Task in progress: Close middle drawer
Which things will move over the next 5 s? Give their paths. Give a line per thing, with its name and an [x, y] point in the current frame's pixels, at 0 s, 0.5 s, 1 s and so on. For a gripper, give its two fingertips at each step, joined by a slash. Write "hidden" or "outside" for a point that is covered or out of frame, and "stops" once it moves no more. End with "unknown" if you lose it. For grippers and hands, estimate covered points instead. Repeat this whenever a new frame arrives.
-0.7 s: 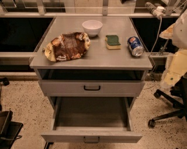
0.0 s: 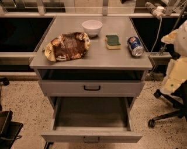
grey drawer with black handle: [92, 119] [92, 119] [92, 119] [92, 119] [92, 119] [92, 119] [92, 119] [92, 119] [92, 119] [92, 119] [92, 115]
robot gripper: [162, 40]/[163, 92] [159, 69]/[153, 116] [155, 87]/[147, 121] [150, 98]/[146, 117] [147, 108]/[147, 110] [141, 118]/[141, 120] [136, 128]/[136, 130] [132, 136]/[133, 138] [133, 138]/[134, 140] [134, 138]/[134, 141] [133, 131]/[134, 134]

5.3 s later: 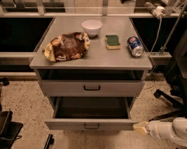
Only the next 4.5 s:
grey drawer with black handle: [92, 111] [92, 108] [92, 108] [92, 106] [92, 103] [92, 101] stops
robot gripper: [133, 125]/[134, 127] [133, 118]/[134, 120] [129, 119]/[129, 121] [123, 118]/[123, 120] [117, 113]/[117, 116] [116, 109]/[117, 111] [118, 110]/[118, 112] [123, 114]/[123, 116] [131, 120]/[131, 123] [132, 118]/[129, 124]

